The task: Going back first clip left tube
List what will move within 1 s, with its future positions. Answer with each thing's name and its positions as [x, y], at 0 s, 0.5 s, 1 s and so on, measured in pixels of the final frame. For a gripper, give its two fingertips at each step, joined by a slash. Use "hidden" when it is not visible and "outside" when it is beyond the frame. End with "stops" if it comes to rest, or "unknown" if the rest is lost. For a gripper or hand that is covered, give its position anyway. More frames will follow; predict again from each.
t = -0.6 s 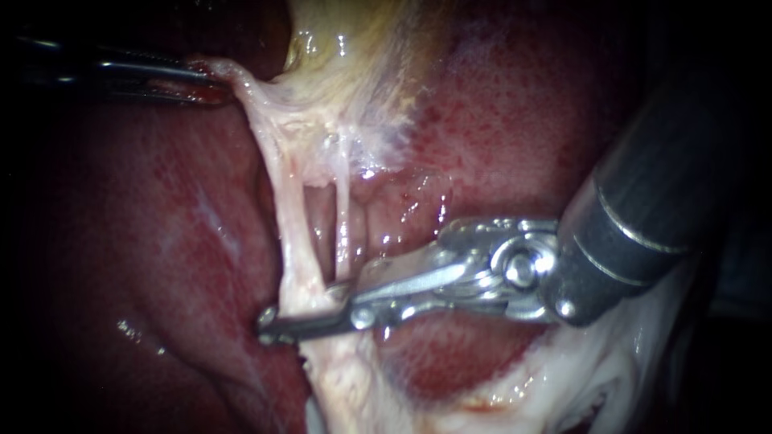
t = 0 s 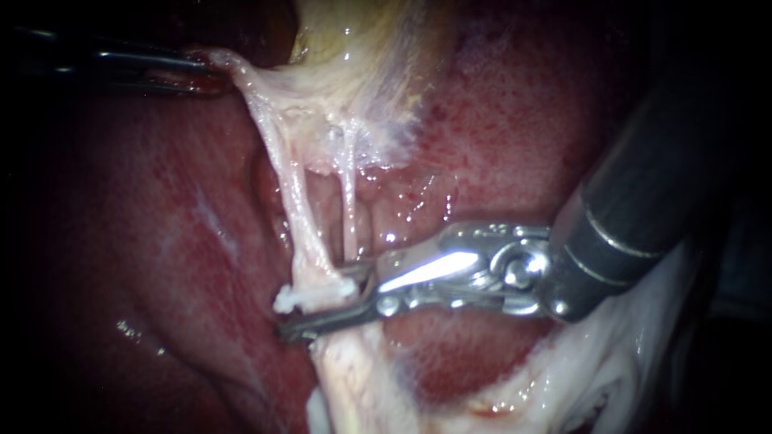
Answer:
right gripper: [283, 333]/[299, 282] [343, 311]/[361, 242] [440, 298]/[442, 213]

